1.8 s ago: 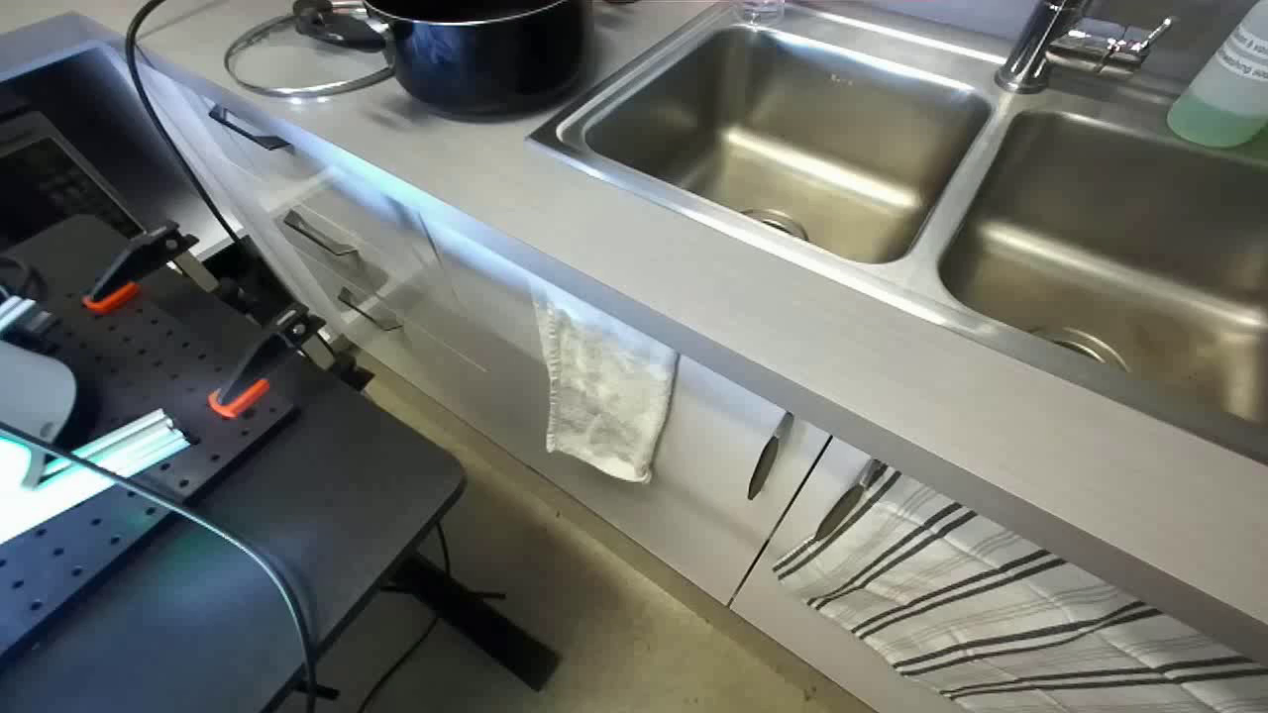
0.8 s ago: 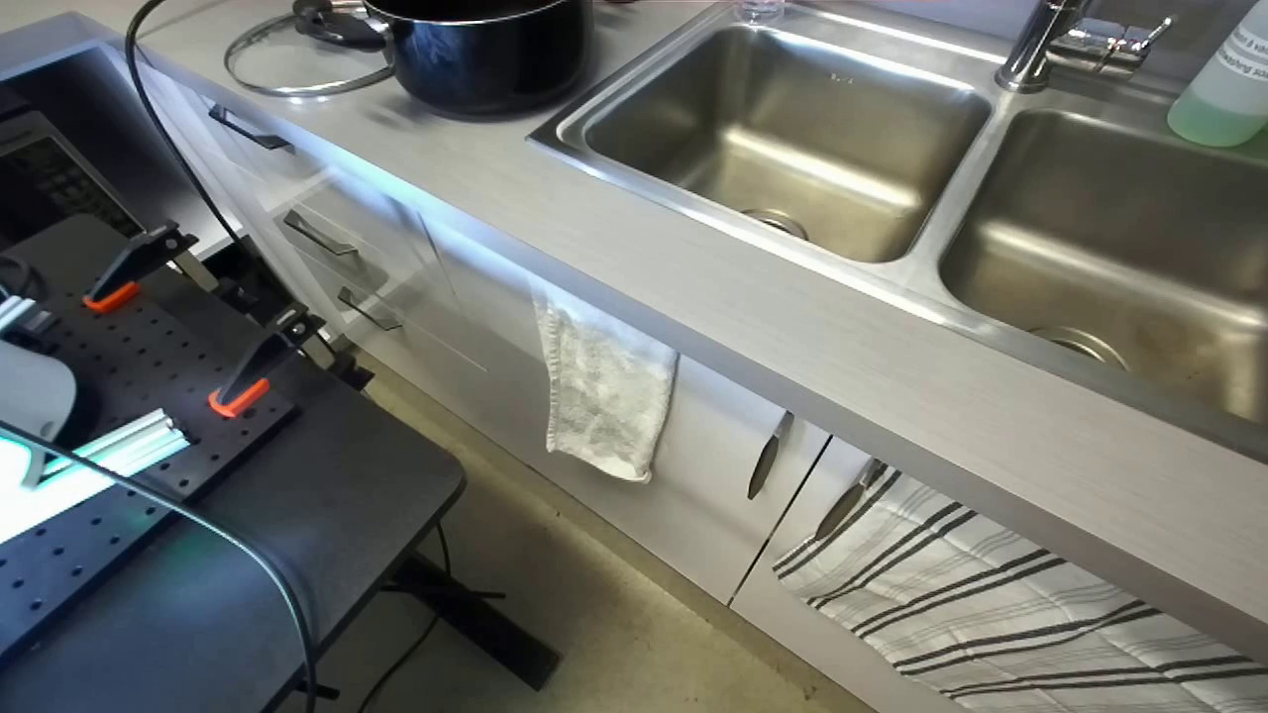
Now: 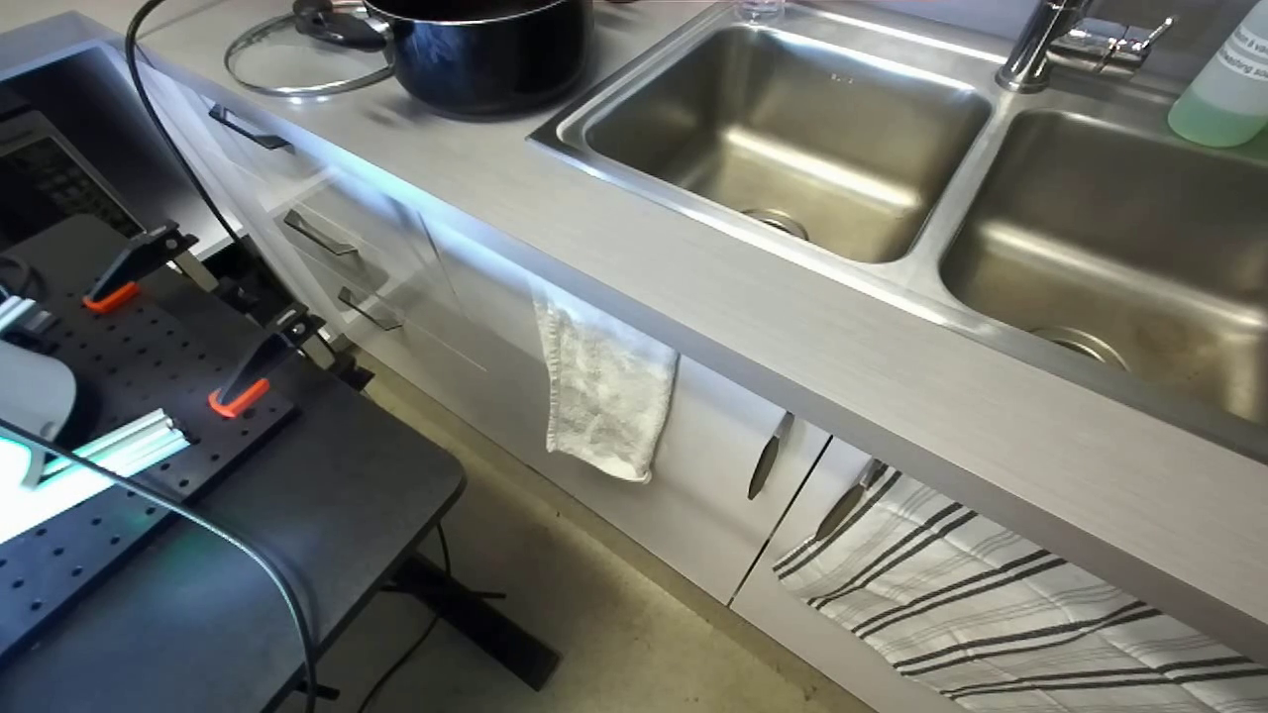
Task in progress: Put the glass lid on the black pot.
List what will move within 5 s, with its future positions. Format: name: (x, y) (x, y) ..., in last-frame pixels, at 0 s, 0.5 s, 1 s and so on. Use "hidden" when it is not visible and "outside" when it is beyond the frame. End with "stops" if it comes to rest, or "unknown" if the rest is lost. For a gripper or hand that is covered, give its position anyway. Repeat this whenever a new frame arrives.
glass lid: (311, 53) (311, 53) (311, 53) (311, 53) (311, 53) (311, 53) (311, 53) (311, 53) (299, 46) (283, 37) (267, 28)

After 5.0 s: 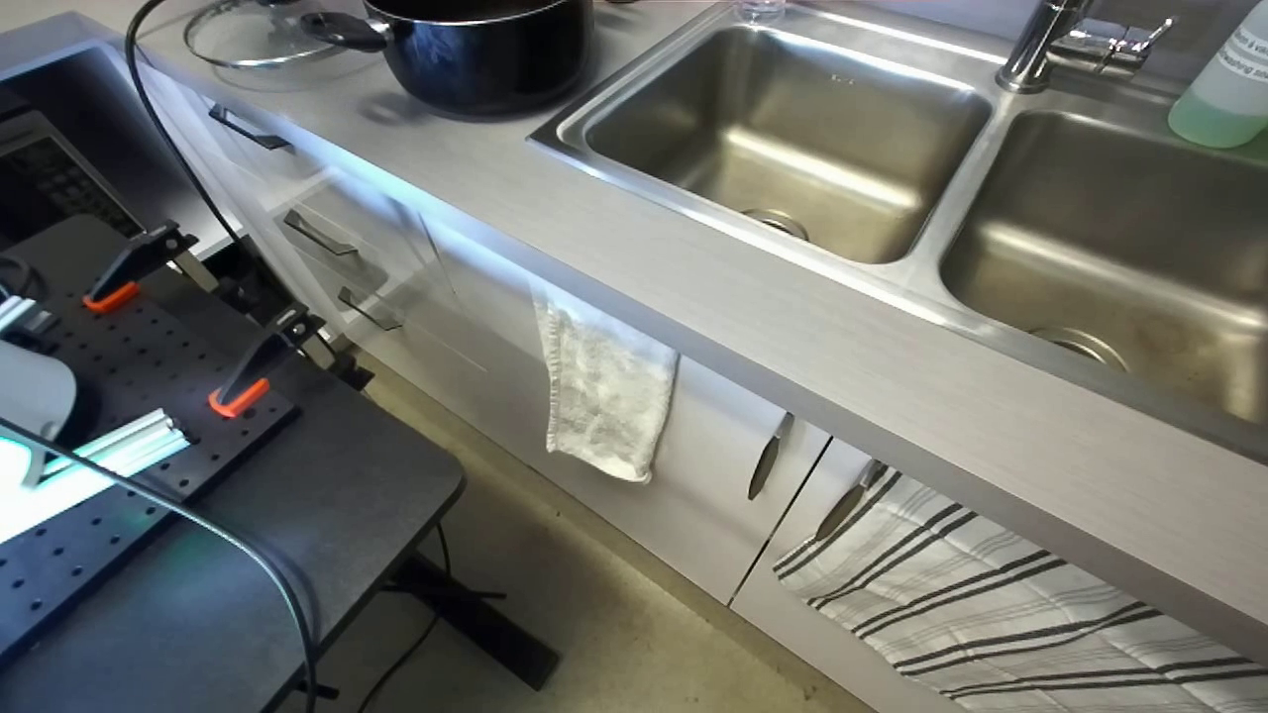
glass lid: (267, 28) (204, 0) hidden hidden hidden hidden hidden (441, 0) (457, 0) stops

